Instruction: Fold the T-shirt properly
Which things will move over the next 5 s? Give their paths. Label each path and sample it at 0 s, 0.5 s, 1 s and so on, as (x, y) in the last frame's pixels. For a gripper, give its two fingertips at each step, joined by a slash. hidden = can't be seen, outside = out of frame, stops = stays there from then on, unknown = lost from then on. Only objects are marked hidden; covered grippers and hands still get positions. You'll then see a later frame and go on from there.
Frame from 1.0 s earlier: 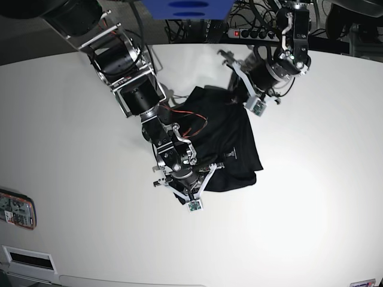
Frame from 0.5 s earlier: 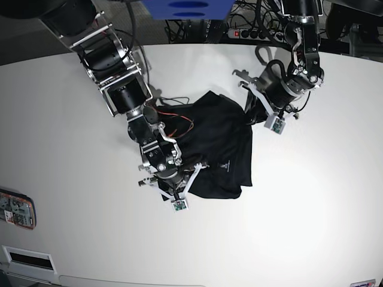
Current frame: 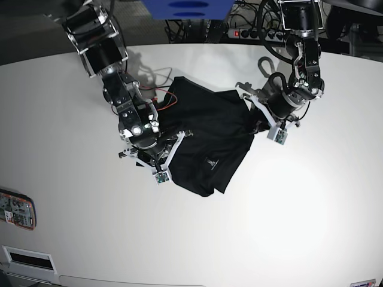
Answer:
black T-shirt: (202, 135) (202, 135) (202, 135) (202, 135) (207, 125) (215, 119) (220, 117) stops
robot's left gripper: (250, 136)/(250, 136) (251, 139)/(250, 138) (251, 129)/(250, 129) (241, 129)/(241, 128) (252, 141)/(251, 141) (250, 159)/(250, 159) (250, 170)/(250, 170) (259, 174)/(258, 174) (286, 156)/(286, 156) (325, 130)/(324, 129) (316, 100)/(315, 100)
robot's right gripper: (157, 150)/(157, 150) (154, 135)/(154, 135) (145, 195)/(145, 195) (131, 166)/(130, 166) (146, 127)/(146, 127) (162, 86)/(161, 86) (167, 83)/(167, 83) (159, 100)/(159, 100) (138, 148)/(137, 148) (96, 169)/(96, 169) (84, 107)/(84, 107)

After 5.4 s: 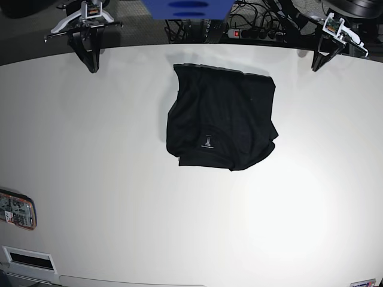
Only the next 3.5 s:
robot's left gripper: (317, 69)/(317, 68) (304, 31)/(304, 31) (276, 23)/(276, 23) (263, 13)/(263, 13) (271, 16)/(270, 16) (264, 17)/(264, 17) (274, 2)/(273, 2) (273, 5)/(273, 5)
robot's right gripper: (88, 76)/(88, 76) (91, 36)/(91, 36) (111, 17)/(111, 17) (115, 12)/(115, 12) outside (118, 12)/(118, 12) (101, 15)/(101, 15) (117, 39)/(117, 39)

